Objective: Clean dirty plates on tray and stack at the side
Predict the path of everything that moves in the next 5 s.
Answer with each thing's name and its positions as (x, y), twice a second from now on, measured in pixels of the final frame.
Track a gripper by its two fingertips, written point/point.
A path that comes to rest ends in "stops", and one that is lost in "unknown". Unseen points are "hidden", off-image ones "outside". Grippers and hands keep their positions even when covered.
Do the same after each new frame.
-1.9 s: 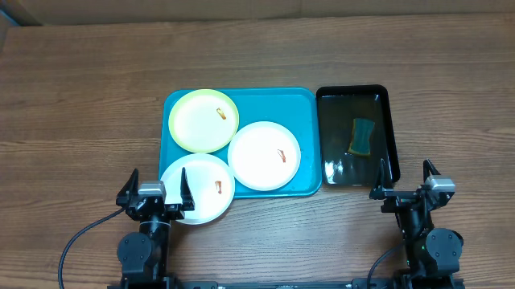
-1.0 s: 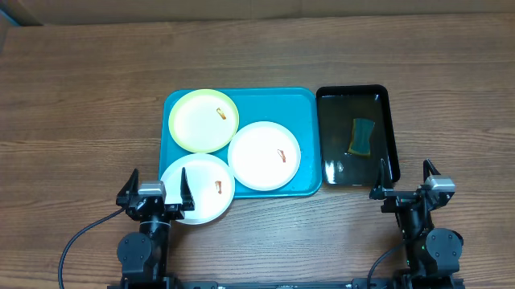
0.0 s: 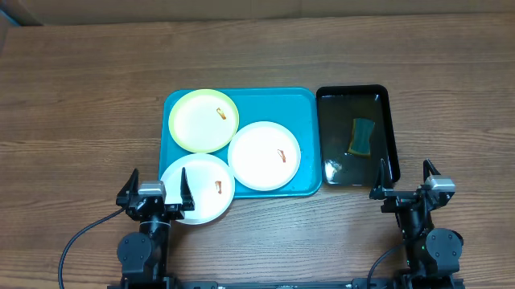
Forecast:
robot's left gripper: (139, 170)/(183, 169) (139, 170)/(183, 169) (156, 164)/(197, 170) (158, 140)/(201, 147) (193, 132)/(232, 124) (226, 149)/(245, 148) (226, 162)/(238, 160) (223, 158)/(235, 156) (228, 154)/(239, 153) (223, 155)/(237, 154) (229, 155)/(233, 154)

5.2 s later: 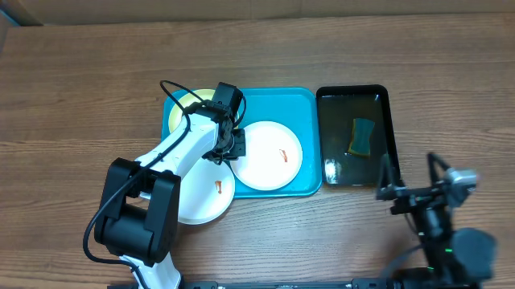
green and yellow sponge: (361, 136) (361, 136) (361, 136) (361, 136) (361, 136) (364, 148) (363, 148) stops
robot's left gripper: (228, 154)/(234, 154) (225, 155)/(237, 154) (213, 156)/(249, 153) (230, 154)/(238, 153) (232, 155)/(241, 154) (231, 155)/(243, 154) (232, 155)/(245, 154) (232, 156)/(248, 154) (233, 155)/(248, 153) (233, 154)/(249, 152) (234, 155)/(243, 154)
robot's right gripper: (387, 154)/(430, 152) (370, 122)/(411, 127) (359, 131)/(388, 137) (350, 146)/(379, 152) (358, 154)/(359, 155) (353, 133)/(378, 139) (361, 142)/(364, 142) (351, 128)/(374, 133) (348, 134)/(375, 139) (359, 136)/(360, 136) (346, 139)/(372, 145)

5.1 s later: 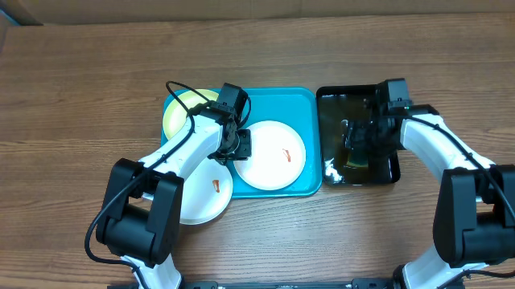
green and yellow sponge: (359, 149) (358, 149) (359, 144) (359, 140) (356, 139) (346, 134) (314, 138) (297, 146) (296, 151) (293, 152) (278, 147)
robot's right gripper: (346, 142)/(371, 148) (355, 148)/(361, 150) (359, 137)/(359, 137) (356, 139)/(356, 139) (358, 133)/(358, 133) (353, 124)/(353, 124) (304, 128)/(304, 128) (300, 142)/(300, 142) (300, 143)/(300, 143) (294, 148)/(295, 148) (272, 157)/(272, 157)

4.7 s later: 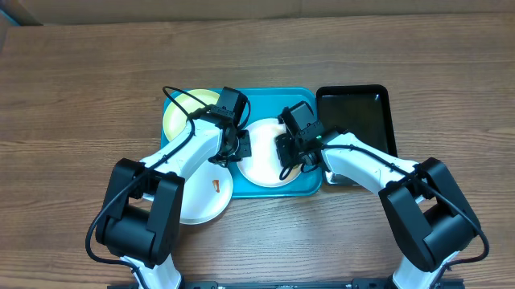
pinkish white plate: (272, 153) (272, 153) (272, 153) (272, 153) (270, 153) (270, 147) (270, 142) (274, 129) (287, 114) (310, 101) (332, 88)
green and yellow sponge: (290, 153) (288, 143) (354, 134) (368, 146) stops
robot's left gripper: (237, 155)/(237, 155) (237, 155)/(237, 155) (236, 155)/(238, 155) (233, 154)/(239, 153) (234, 154)/(238, 153) (236, 154)/(237, 154) (236, 146)/(236, 146) (233, 127)/(233, 127) (262, 111)/(262, 111) (291, 96)/(291, 96) (313, 86)/(313, 86)
robot's right gripper: (285, 154)/(285, 154) (282, 131)/(282, 131) (353, 135)/(354, 135) (356, 144)/(373, 146) (354, 145)/(373, 148) (348, 122)/(383, 126) (374, 106)/(413, 115) (400, 109)/(439, 122) stops

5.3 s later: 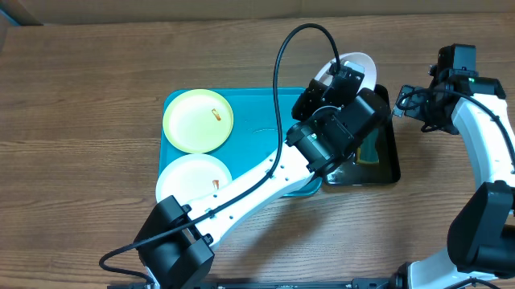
pinkish white plate: (346, 80) (350, 75) (353, 71) (356, 66) (336, 73) (248, 78) (121, 107) (101, 124) (109, 131) (121, 129) (121, 129)
robot's left gripper: (312, 81)/(312, 81) (317, 69)/(317, 69) (317, 61)/(317, 61) (333, 65)/(333, 65) (317, 73)/(317, 73) (217, 75)/(217, 75) (78, 131)/(78, 131) (74, 152)/(74, 152) (84, 152)/(84, 152) (85, 159)/(102, 137) (148, 171)/(167, 155)

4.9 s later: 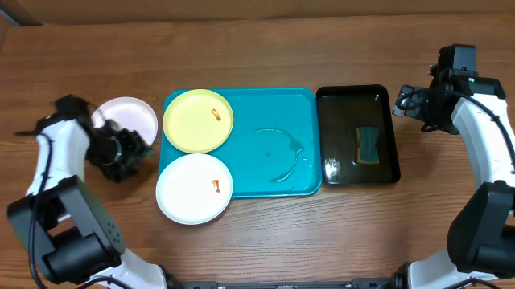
white plate: (194, 189) (194, 189) (199, 189) (228, 179) (259, 163) (269, 157) (267, 155) (264, 152) stops
robot's left gripper: (140, 171)/(157, 153) (149, 184)/(169, 173) (160, 203)/(175, 195) (193, 194)/(208, 189) (232, 180)/(248, 177) (228, 169)/(244, 166) (228, 163)/(236, 162) (228, 161)/(229, 160) (225, 164)/(228, 163) stops
robot's right gripper: (400, 109)/(439, 122) (400, 109)/(439, 122) (400, 109)/(439, 122) (400, 109)/(439, 122) (400, 109)/(439, 122) (400, 109)/(439, 122) (383, 107)/(418, 122) (362, 121)/(393, 131) (355, 136)/(388, 140) (364, 157)/(370, 158) (348, 146)/(377, 151)

